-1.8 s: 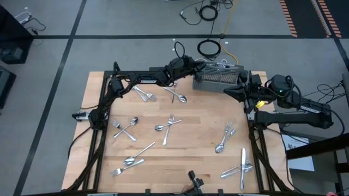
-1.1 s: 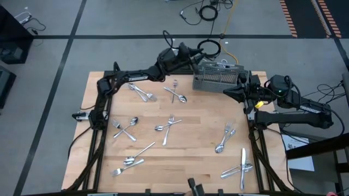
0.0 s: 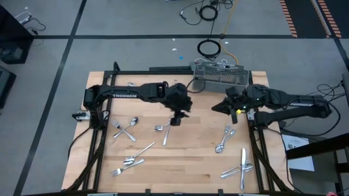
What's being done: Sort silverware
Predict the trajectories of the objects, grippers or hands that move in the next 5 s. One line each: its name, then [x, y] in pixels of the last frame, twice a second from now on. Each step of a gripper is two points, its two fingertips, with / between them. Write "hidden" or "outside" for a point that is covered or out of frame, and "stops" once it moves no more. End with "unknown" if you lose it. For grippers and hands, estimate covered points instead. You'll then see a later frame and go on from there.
robot's left gripper: [190, 113]/[189, 117] [170, 119]/[169, 123] [163, 138]/[162, 143] [156, 138]/[154, 143] [162, 140]/[160, 145] [168, 142]/[167, 147] [171, 136]/[171, 142] stops
robot's right gripper: [211, 109]/[211, 109] [204, 117]/[204, 117] [193, 125]/[193, 125] [190, 138]/[190, 138] [213, 165]/[213, 165] [235, 174]/[240, 171] [239, 175]/[245, 172] [242, 178]/[247, 175] [246, 184]/[251, 179] [246, 181]/[251, 177] [245, 181]/[250, 177]

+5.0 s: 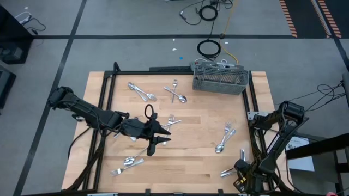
silver table knife: [243, 169] [243, 168] [243, 168] [242, 167] [238, 168] [237, 165] [227, 157] [213, 145] [203, 138] [199, 135] [197, 133]
robot's left gripper: [172, 134]/[172, 140] [172, 134]/[171, 139] [172, 132]/[172, 137] [172, 131]/[172, 136] [172, 131]/[172, 136] [172, 131]/[172, 136] [175, 131]/[175, 137] [194, 137]/[194, 140] [199, 137]/[198, 141] [200, 135]/[200, 140] [200, 133]/[200, 139]
robot's right gripper: [245, 181]/[250, 177] [244, 181]/[249, 177] [242, 178]/[247, 175] [240, 174]/[245, 171] [242, 173]/[243, 172] [242, 171]/[243, 170] [232, 165]/[232, 165] [211, 150]/[211, 150] [201, 145]/[201, 144] [198, 143]/[198, 142] [196, 140]/[196, 139]

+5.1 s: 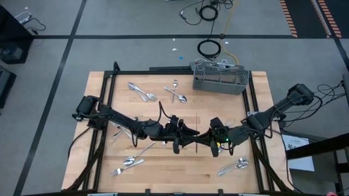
silver table knife: [196, 133] [197, 132] [197, 130] [197, 115] [193, 85] [193, 61] [198, 62] [198, 67] [198, 74] stops
robot's left gripper: [200, 133]/[200, 139] [201, 134]/[201, 135] [201, 131]/[201, 132] [201, 116]/[201, 117] [196, 85]/[197, 87] [192, 53]/[193, 55] [200, 62]/[201, 63] [200, 62]/[201, 64] [201, 62]/[203, 65] [205, 65]/[206, 70] [205, 101]/[204, 105]
robot's right gripper: [196, 140]/[196, 139] [196, 140]/[196, 139] [198, 142]/[198, 137] [215, 139]/[214, 134] [214, 132]/[215, 126] [209, 113]/[212, 111] [202, 116]/[205, 113] [201, 122]/[204, 119] [202, 129]/[204, 125] [203, 132]/[205, 127] [206, 134]/[208, 129]

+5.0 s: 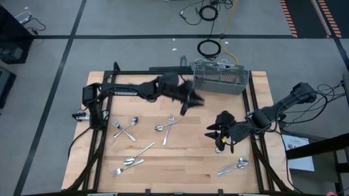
robot's left gripper: [205, 101]/[204, 105] [182, 133]/[183, 137] [167, 130]/[167, 134] [165, 121]/[165, 125] [168, 120]/[167, 125] [166, 121]/[167, 125] [166, 121]/[170, 122] [165, 123]/[167, 120] [168, 126]/[170, 123] [169, 123]/[173, 125] [164, 122]/[166, 126]
robot's right gripper: [206, 134]/[208, 129] [209, 134]/[210, 127] [209, 133]/[210, 127] [212, 135]/[216, 131] [208, 142]/[212, 139] [211, 146]/[214, 142] [212, 146]/[215, 142] [213, 147]/[216, 142] [220, 142]/[222, 137] [221, 139]/[223, 133] [217, 140]/[220, 135]

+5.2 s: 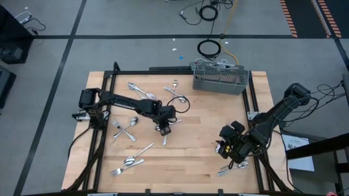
slender silver spoon: [167, 125] [167, 125] [167, 125] [169, 123] [181, 114] [203, 109] [210, 92] [216, 79] [221, 81] [224, 82] [207, 76]
robot's left gripper: [166, 121]/[167, 125] [166, 122]/[168, 126] [165, 124]/[166, 127] [166, 125]/[166, 125] [183, 117]/[183, 117] [205, 109]/[205, 109] [219, 89]/[219, 88] [216, 74]/[216, 73] [222, 80]/[222, 79] [223, 85]/[223, 85] [197, 57]/[197, 58]
robot's right gripper: [217, 140]/[220, 135] [216, 141]/[219, 136] [215, 141]/[219, 137] [215, 142]/[218, 137] [217, 144]/[220, 139] [218, 149]/[221, 144] stops

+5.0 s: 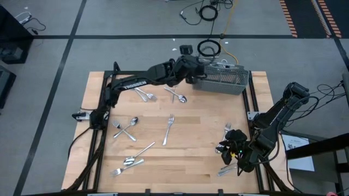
slender silver spoon: [207, 76] [210, 77] [213, 77] [214, 77] [214, 79] [213, 80] stops
robot's left gripper: [197, 57]/[197, 58] [201, 57]/[200, 58] [211, 57]/[210, 57] [214, 60]/[213, 60] [215, 66]/[214, 66] [210, 64]/[210, 64] [213, 65]/[210, 65] [220, 59]/[216, 59] [219, 49]/[219, 53] [184, 96]/[185, 101] [160, 129]/[159, 135]
robot's right gripper: [217, 147]/[220, 143] [216, 148]/[219, 144] [216, 156]/[220, 153] [218, 153]/[222, 149] [219, 150]/[223, 146] [220, 150]/[223, 146] [221, 151]/[224, 146] [220, 153]/[223, 149] [217, 155]/[219, 151] [210, 146]/[212, 142] [209, 144]/[211, 139]

